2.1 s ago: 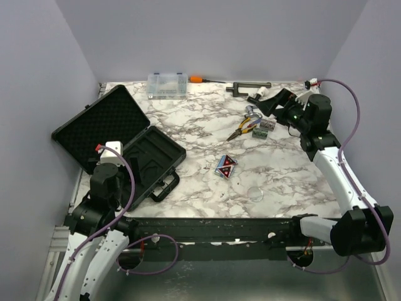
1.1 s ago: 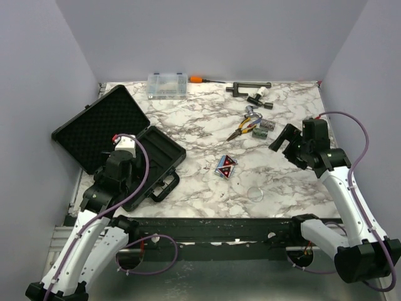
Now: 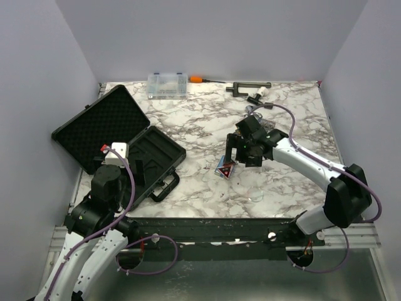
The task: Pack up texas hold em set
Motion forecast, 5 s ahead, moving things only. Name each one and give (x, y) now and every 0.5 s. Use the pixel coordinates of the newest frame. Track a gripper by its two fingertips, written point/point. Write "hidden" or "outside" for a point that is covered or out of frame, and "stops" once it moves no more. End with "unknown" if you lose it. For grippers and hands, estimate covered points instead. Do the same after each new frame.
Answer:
red and black triangular button: (225, 171) (225, 171) (225, 171) (227, 173) (228, 183) stops
red and black triangular button: (229, 161) (229, 161) (229, 161) hidden (243, 177) (245, 179) stops
robot's right gripper: (225, 161)/(246, 165) (223, 156)/(243, 159) (222, 162)/(241, 164) (228, 164)/(241, 165) (238, 173)/(251, 175) (238, 178)/(258, 180) (230, 154)/(252, 156) (243, 139)/(264, 143) (253, 133)/(273, 138) (253, 131)/(273, 136) (252, 133)/(269, 136)

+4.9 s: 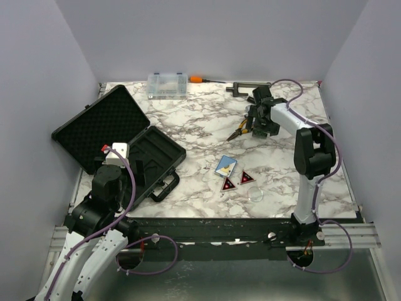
green poker chip stack: (260, 134) (260, 134) (260, 133) (259, 133) (249, 131) (237, 136) (217, 145) (193, 151) (180, 145) (186, 130) (158, 133)
robot's left gripper: (115, 165)/(141, 165) (116, 165)/(141, 166) (116, 165)/(141, 166) (116, 165)/(142, 166) (116, 164)/(142, 164) (114, 162)/(140, 162) (112, 158)/(137, 157) (111, 154)/(137, 153) (115, 152)/(140, 151) (108, 152)/(135, 151) (104, 143)/(132, 142)
robot's right gripper: (252, 131)/(270, 135) (253, 134)/(268, 137) (254, 134)/(268, 136) (254, 134)/(267, 137) (244, 128)/(256, 135) (234, 135)/(241, 145) (213, 146)/(217, 156) (188, 148)/(191, 161) (174, 145)/(178, 157) (189, 129)/(200, 136) (154, 133)/(161, 140)

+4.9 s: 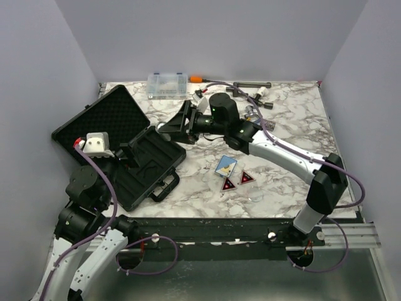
green poker chip stack: (164, 131) (133, 140) (122, 146) (117, 154) (131, 142) hidden hidden hidden (174, 150) stops
robot's left gripper: (106, 142)/(134, 140) (104, 152)/(131, 150) (103, 153)/(130, 151) (102, 153)/(129, 151) (104, 159)/(130, 158) (108, 163)/(134, 162) (108, 164)/(134, 163) (107, 165)/(133, 163) stops
robot's right gripper: (160, 132)/(167, 139) (129, 139)/(136, 147) (120, 149)/(128, 155) (114, 160)/(123, 166) (122, 142)/(135, 148) (148, 142)/(162, 146) (161, 144)/(175, 149) (164, 146)/(176, 153) (164, 144)/(181, 157) (166, 143)/(185, 154) (173, 150)/(194, 152)

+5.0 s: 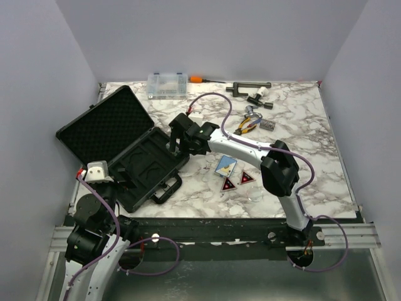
green poker chip stack: (174, 150) (174, 150) (174, 150) (175, 151) (179, 160) stops
robot's left gripper: (104, 165)/(130, 163) (103, 166)/(129, 163) (100, 167)/(126, 163) (94, 174)/(121, 168) (100, 159)/(126, 155) (106, 151)/(133, 149) (105, 163)/(131, 161) stops
robot's right gripper: (173, 150)/(194, 152) (161, 138)/(177, 137) (156, 139)/(164, 138) (160, 143)/(167, 142) (168, 151)/(177, 149) (170, 150)/(190, 146) (197, 152)/(219, 149) (224, 161)/(247, 161) (249, 123)/(271, 129) (261, 117)/(280, 123) (260, 119)/(278, 124)

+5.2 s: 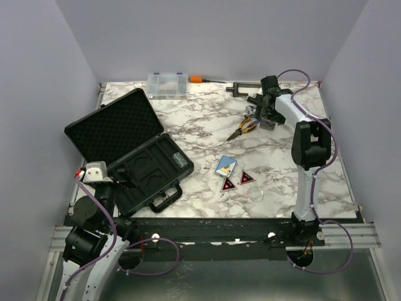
brown poker chip stack: (268, 125) (268, 125) (268, 125) (266, 121) (257, 118) (228, 123) (190, 131) (175, 134) (170, 143) (168, 146) (167, 146)
robot's right gripper: (261, 120)/(278, 124) (262, 123)/(278, 126) (263, 124)/(276, 127) (261, 121)/(274, 126) (255, 113)/(268, 121) (222, 116)/(234, 124) (185, 126)/(197, 135) (168, 128)/(180, 138) (165, 139)/(177, 148) (164, 141)/(176, 151) (163, 142)/(174, 151)

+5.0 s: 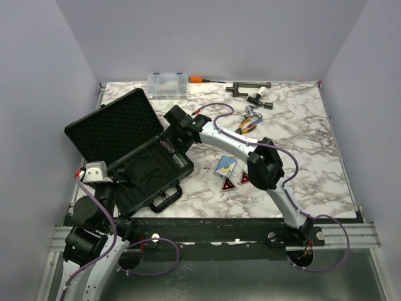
black poker case: (130, 152) (130, 152) (130, 152) (130, 152) (130, 152) (130, 152) (130, 152) (131, 149) (132, 144) (151, 139) (152, 141)
green poker chip stack: (180, 161) (180, 161) (180, 161) (180, 161) (180, 161) (180, 161) (180, 161) (180, 157) (180, 152) (200, 135) (201, 135)
brown poker chip stack: (167, 146) (166, 146) (167, 146) (167, 146) (167, 146) (167, 146) (167, 146) (168, 142) (168, 137) (182, 126) (182, 127)
robot's left gripper: (105, 163)/(131, 161) (105, 163)/(131, 161) (105, 163)/(131, 161) (105, 163)/(131, 161) (111, 159)/(137, 157) (121, 158)/(146, 158) (121, 170)/(145, 172) (119, 180)/(142, 181) (120, 173)/(142, 171) (158, 176)/(166, 169) (164, 181)/(171, 176)
robot's right gripper: (163, 142)/(174, 151) (162, 142)/(173, 152) (162, 139)/(179, 151) (148, 131)/(162, 132) (146, 135)/(156, 133) (156, 148)/(161, 146) (165, 155)/(171, 153) (169, 153)/(181, 150) (191, 158)/(207, 154) (218, 169)/(240, 168) (220, 169)/(242, 169)

